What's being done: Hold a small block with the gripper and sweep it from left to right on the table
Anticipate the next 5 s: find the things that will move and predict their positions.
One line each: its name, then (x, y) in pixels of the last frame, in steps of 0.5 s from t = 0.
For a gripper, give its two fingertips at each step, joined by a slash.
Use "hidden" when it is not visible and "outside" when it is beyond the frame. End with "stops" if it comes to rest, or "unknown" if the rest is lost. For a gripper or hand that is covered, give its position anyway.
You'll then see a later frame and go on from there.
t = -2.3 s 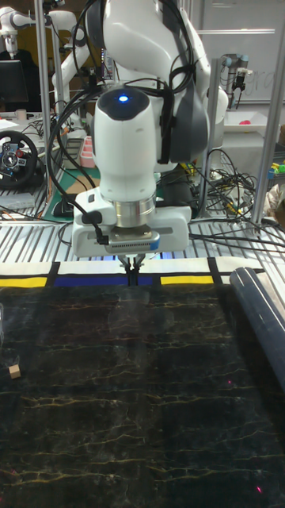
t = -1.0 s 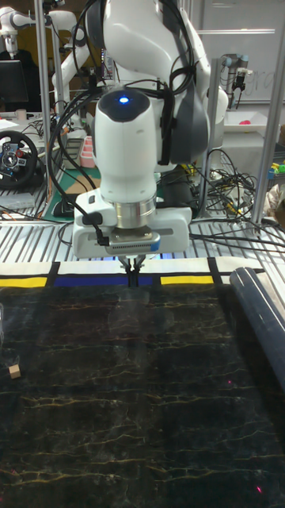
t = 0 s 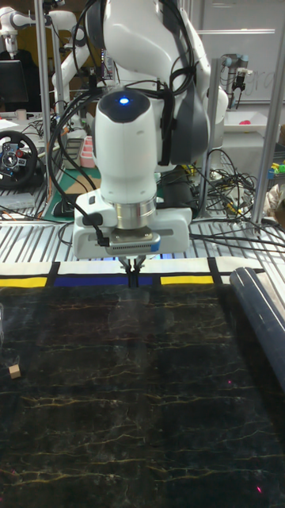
robot gripper: (131, 287)/(137, 287) (131, 288)/(137, 288) (131, 288)/(137, 288) (131, 289)/(137, 289) (132, 290)/(138, 290) (132, 292)/(138, 292) (128, 296)/(134, 296) (115, 304)/(121, 304) (100, 319)/(106, 319) (85, 334)/(91, 333) (86, 336)/(92, 336)

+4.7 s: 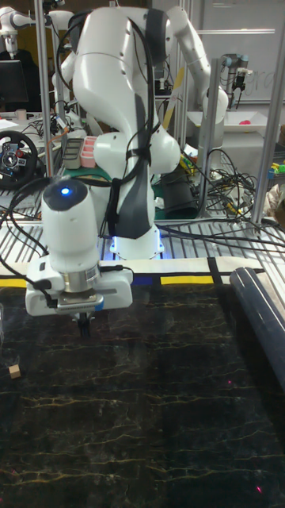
robot gripper: (82, 337)/(88, 336) (88, 336)/(94, 336) (93, 336)/(99, 336) (83, 339)/(90, 339) (74, 343)/(80, 342) (64, 344)/(70, 343) (44, 340)/(50, 340) (23, 336)/(29, 336) (20, 336)/(26, 335) (17, 338)/(23, 338) (14, 344)/(20, 343)

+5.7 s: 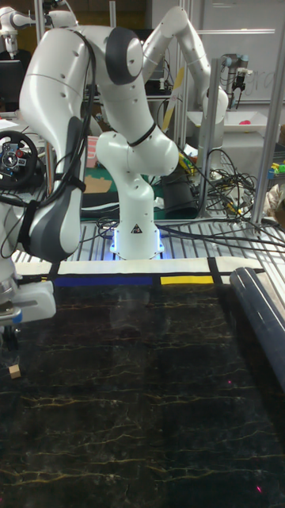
robot gripper: (10, 351)/(16, 350) (11, 355)/(17, 354) (11, 358)/(18, 356) (10, 358)/(17, 357) (9, 358)/(16, 358) (9, 359)/(15, 359) (9, 360)/(15, 359) (9, 360)/(15, 360) (9, 360)/(16, 359) (10, 358)/(16, 357) (14, 366)/(20, 365)

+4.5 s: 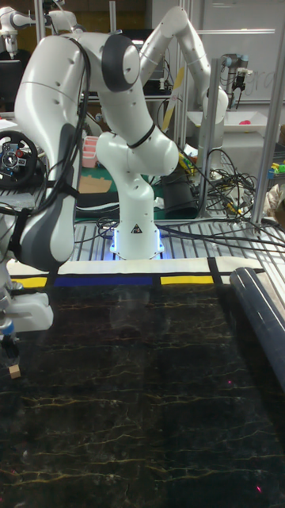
robot gripper: (10, 358)/(16, 357) (14, 366)/(20, 365) (18, 375)/(24, 374) (19, 376)/(25, 375) (21, 378)/(26, 377) (21, 380)/(27, 379) (20, 382)/(26, 381) (19, 384)/(25, 383) (14, 383)/(20, 381) (4, 375)/(9, 374) (0, 372)/(5, 371)

